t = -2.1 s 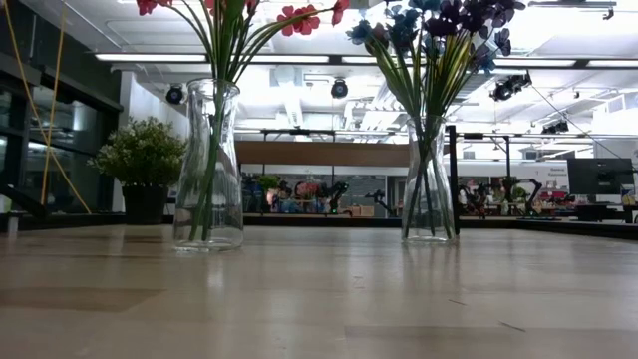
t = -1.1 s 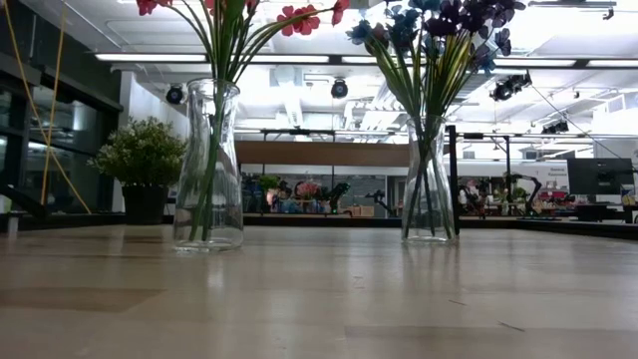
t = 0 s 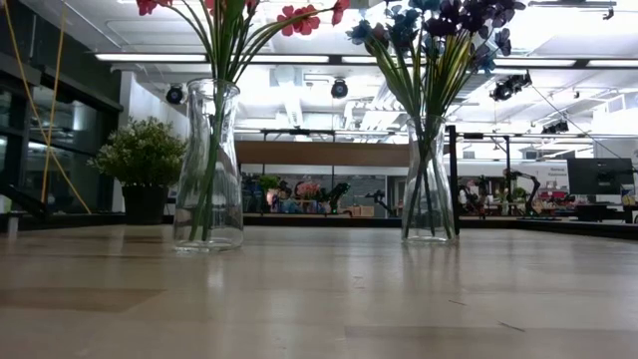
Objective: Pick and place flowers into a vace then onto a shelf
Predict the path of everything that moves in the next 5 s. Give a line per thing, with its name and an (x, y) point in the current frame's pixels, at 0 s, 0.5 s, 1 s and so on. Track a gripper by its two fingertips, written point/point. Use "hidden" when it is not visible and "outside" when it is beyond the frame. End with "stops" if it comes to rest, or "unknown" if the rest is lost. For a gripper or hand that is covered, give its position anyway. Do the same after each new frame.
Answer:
green-stemmed flower bunch: hidden hidden hidden hidden hidden hidden (180, 12) (187, 17) (186, 20) (186, 22) (188, 32)
robot's left gripper: outside outside outside outside outside outside outside outside outside outside (198, 14)/(203, 10)

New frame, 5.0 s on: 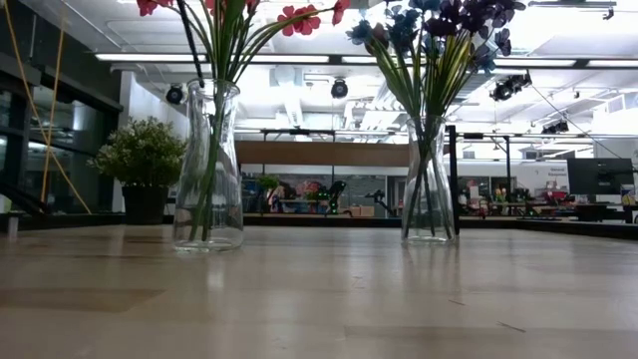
green-stemmed flower bunch: (188, 32) (189, 37) (197, 42) (195, 54) (197, 73) (198, 85) stops
robot's left gripper: (198, 14)/(203, 10) (198, 24)/(203, 19) (218, 40)/(223, 37) (212, 51)/(219, 47) (198, 62)/(217, 52) (177, 56)/(194, 44) (108, 49)/(119, 31) (28, 8)/outside outside outside outside

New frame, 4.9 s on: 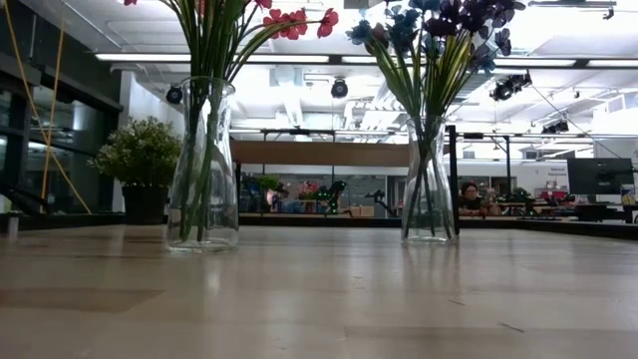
robot's left gripper: outside outside (81, 48)/(94, 32) (111, 87)/(132, 73) (122, 83)/(140, 64) (127, 82)/(142, 68) (161, 111)/(184, 101) (164, 112)/(188, 101) (148, 122)/(198, 98) (161, 142)/(218, 115) (181, 123)/(232, 99)

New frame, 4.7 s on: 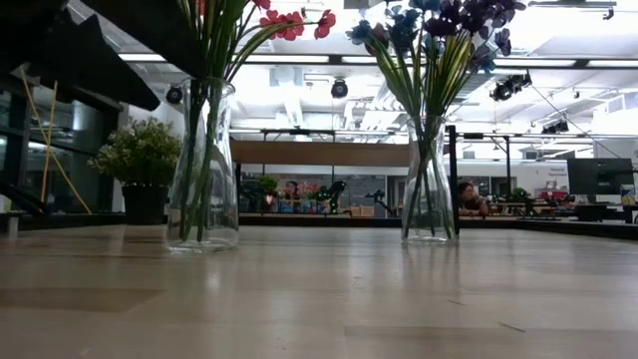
clear glass vase: (203, 164) (208, 164) (213, 164) (215, 165) (215, 165) (215, 165) (213, 165) (212, 153) (222, 96) (232, 38) (249, 31)
red flower bunch: (221, 82) (227, 82) (232, 83) (234, 83) (234, 83) (232, 84) (225, 85) (219, 79) (226, 47) (234, 14) (250, 10)
green-stemmed flower bunch: (198, 85) (203, 85) (207, 85) (209, 85) (210, 85) (211, 85) (210, 85) (209, 78) (217, 46) (225, 13) (244, 9)
robot's left gripper: (175, 129)/(229, 101) (191, 123)/(242, 105) (206, 129)/(257, 122) (207, 148)/(261, 133) (214, 143)/(266, 129) (226, 155)/(279, 146) (240, 165)/(268, 161) (237, 161)/(266, 156) (241, 87)/(268, 75) (250, 36)/(275, 26) (250, 28)/(273, 22)

